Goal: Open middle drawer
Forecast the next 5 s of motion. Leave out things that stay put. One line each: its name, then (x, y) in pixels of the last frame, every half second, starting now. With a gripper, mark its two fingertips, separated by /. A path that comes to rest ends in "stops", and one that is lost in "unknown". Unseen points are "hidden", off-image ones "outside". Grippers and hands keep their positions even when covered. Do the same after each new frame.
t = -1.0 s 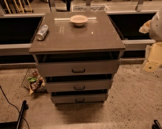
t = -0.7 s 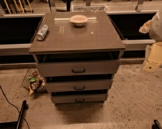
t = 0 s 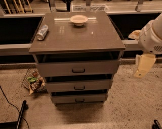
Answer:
gray drawer with black handle: (78, 66) (78, 66) (78, 66) (78, 66) (78, 66) (78, 66) (78, 66) (78, 66) (78, 66) (78, 66) (78, 69)
robot gripper: (129, 37)/(135, 77) (120, 42)/(127, 78) (112, 46)/(118, 79) (105, 51)/(112, 82) (102, 56)/(109, 85) (100, 59)/(107, 85) (100, 57)/(107, 81) (97, 57)/(104, 80) (94, 58)/(102, 80) (93, 61)/(98, 78) (92, 65)/(95, 74)

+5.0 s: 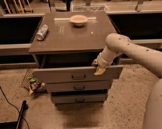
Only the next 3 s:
gray drawer with black handle: (78, 69) (78, 71) (78, 72) (78, 72) (78, 72) (78, 72) (78, 74)
robot gripper: (92, 65)/(95, 74) (92, 70)/(95, 78) (92, 72)/(95, 79) (92, 72)/(95, 79) (90, 70)/(94, 79) (89, 70)/(96, 88) (88, 75)/(92, 90)

